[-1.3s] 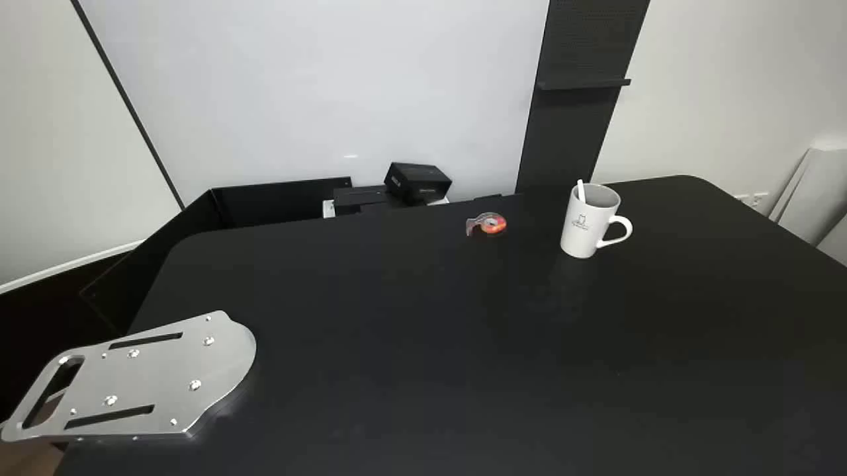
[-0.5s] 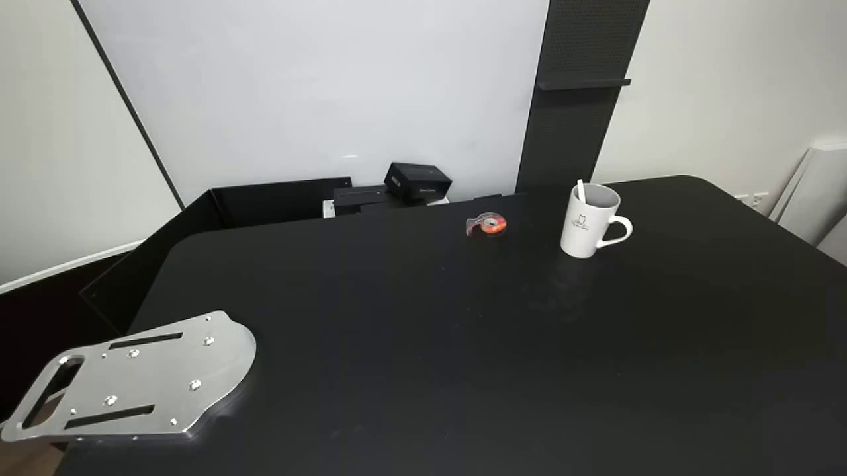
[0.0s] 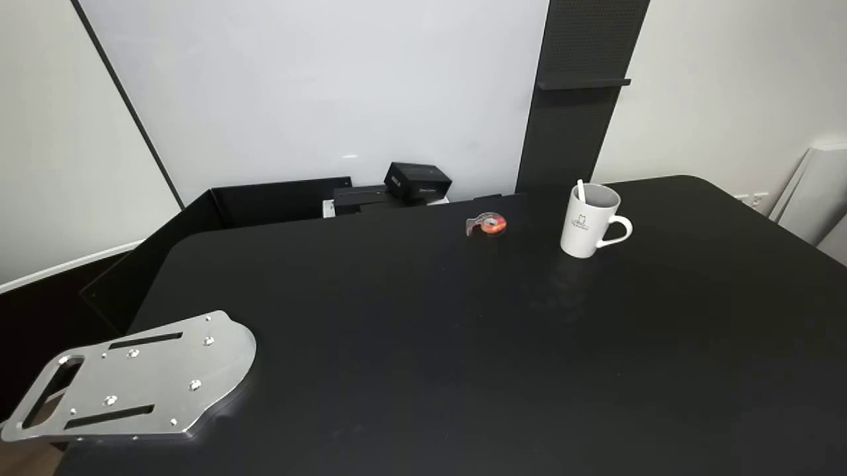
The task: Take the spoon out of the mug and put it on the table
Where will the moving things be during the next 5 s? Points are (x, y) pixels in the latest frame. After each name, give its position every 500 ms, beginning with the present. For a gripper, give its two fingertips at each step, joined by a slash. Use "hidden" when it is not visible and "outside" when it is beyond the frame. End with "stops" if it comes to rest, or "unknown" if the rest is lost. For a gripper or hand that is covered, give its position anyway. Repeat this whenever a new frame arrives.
gripper: outside outside/(823, 84) (751, 75)/(719, 95) (677, 83)/(643, 98) (638, 96)/(602, 107) (638, 97)/(602, 108) (627, 121)/(593, 133) (612, 139)/(579, 153) (609, 152)/(578, 165) (605, 167)/(574, 179) (599, 170)/(568, 183)

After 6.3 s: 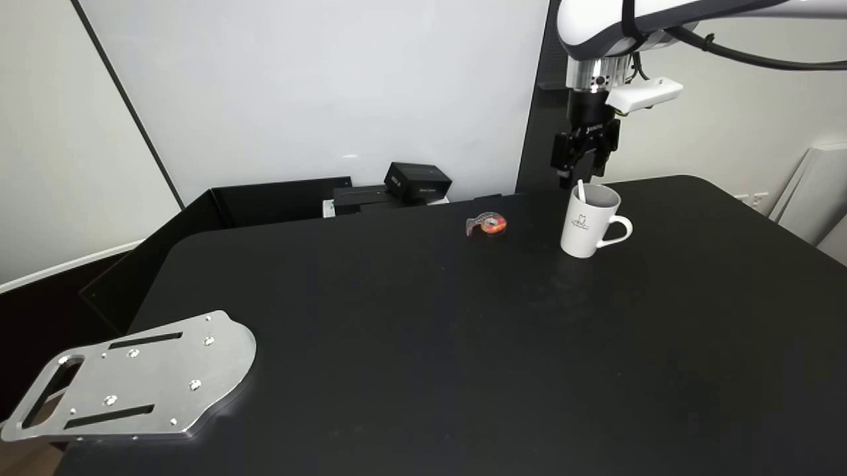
white plastic spoon: (582, 214) (582, 214) (582, 215) (581, 208) (578, 186) (575, 164) (571, 139) (564, 153) (557, 195) (558, 232) (562, 265)
gripper: (596, 176)/(566, 188) (591, 180)/(570, 189) (583, 186)/(578, 188) (582, 184)/(579, 185) (576, 159)/(573, 160) (576, 129)/(572, 130) (574, 96)/(570, 97) (566, 110)/(562, 111) (554, 157)/(550, 159) (556, 195)/(551, 196) (556, 226)/(551, 227)

